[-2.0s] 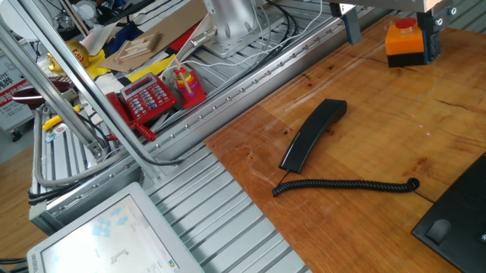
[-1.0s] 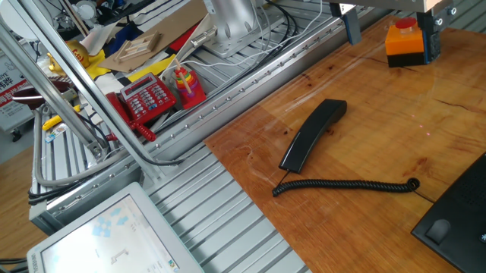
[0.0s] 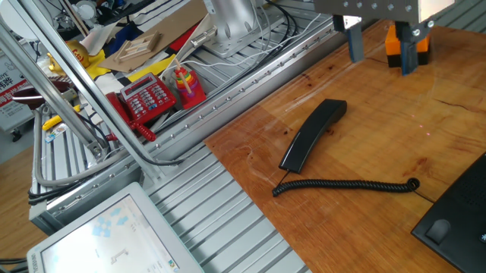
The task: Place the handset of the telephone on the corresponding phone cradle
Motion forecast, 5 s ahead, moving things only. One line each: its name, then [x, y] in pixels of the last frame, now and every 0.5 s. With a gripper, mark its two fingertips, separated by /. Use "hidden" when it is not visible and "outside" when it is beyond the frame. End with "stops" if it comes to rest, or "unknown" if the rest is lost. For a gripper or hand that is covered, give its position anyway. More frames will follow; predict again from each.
robot gripper: [358, 61]/[409, 74] [390, 57]/[406, 58] [399, 55]/[408, 55] [396, 50]/[405, 51] [400, 49]/[409, 50] [436, 57]/[444, 57] [437, 54]/[446, 55] [415, 48]/[424, 49] [410, 47]/[418, 48] [412, 51]/[420, 52] [410, 52]/[419, 54]

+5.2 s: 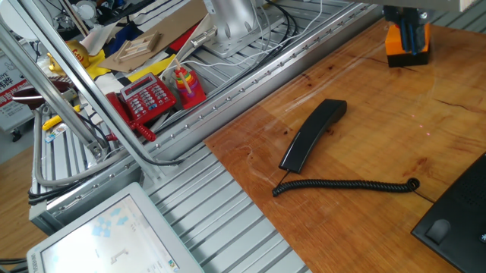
robot gripper: [409, 52]/[417, 54] [343, 42]/[350, 42] [294, 34]/[300, 34] [280, 35]/[286, 35] [275, 39]/[281, 39] [266, 46]/[272, 46] [266, 69]/[271, 70] [271, 106]/[276, 107] [278, 115]/[282, 117] [280, 125]/[285, 127] [284, 138]/[291, 140]

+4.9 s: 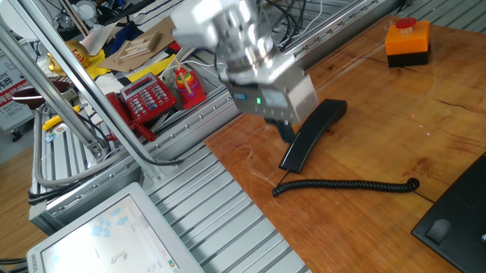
robot gripper: [286, 140]/[292, 142] [277, 129]/[289, 132] [276, 122]/[298, 126] [266, 118]/[308, 124] [267, 121]/[316, 127] [279, 124]/[325, 131] [287, 122]/[330, 130] [290, 122]/[329, 129] [293, 122]/[327, 129] stops

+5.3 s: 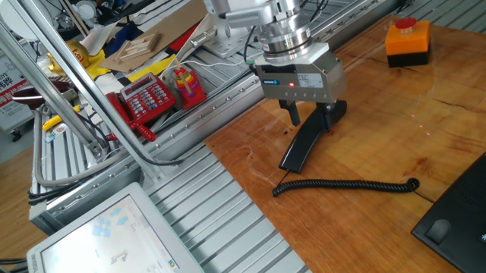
robot gripper: [296, 124]/[329, 130] [298, 127]/[330, 133] [298, 128]/[330, 134] [300, 127]/[329, 133] [302, 127]/[327, 132] [303, 127]/[326, 132] [304, 126]/[327, 132] [308, 126]/[331, 131] stops

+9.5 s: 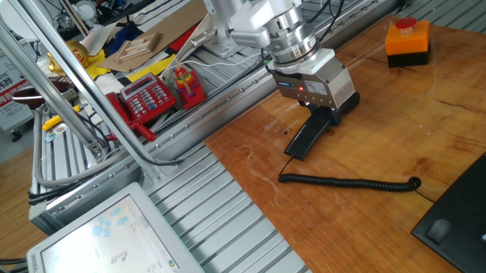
black telephone handset: [320, 121] [320, 121] [318, 122] [317, 122] [317, 119] [316, 92] [316, 61] [314, 57] [312, 61] [323, 67] [339, 74]
robot gripper: [317, 118]/[336, 125] [316, 118]/[336, 125] [315, 118]/[334, 126] [314, 118]/[333, 126] [314, 116]/[333, 124] [313, 88]/[332, 96] [312, 56]/[332, 64] [311, 53]/[331, 61] [309, 58]/[327, 67] [321, 65]/[339, 74] [338, 71]/[358, 80]

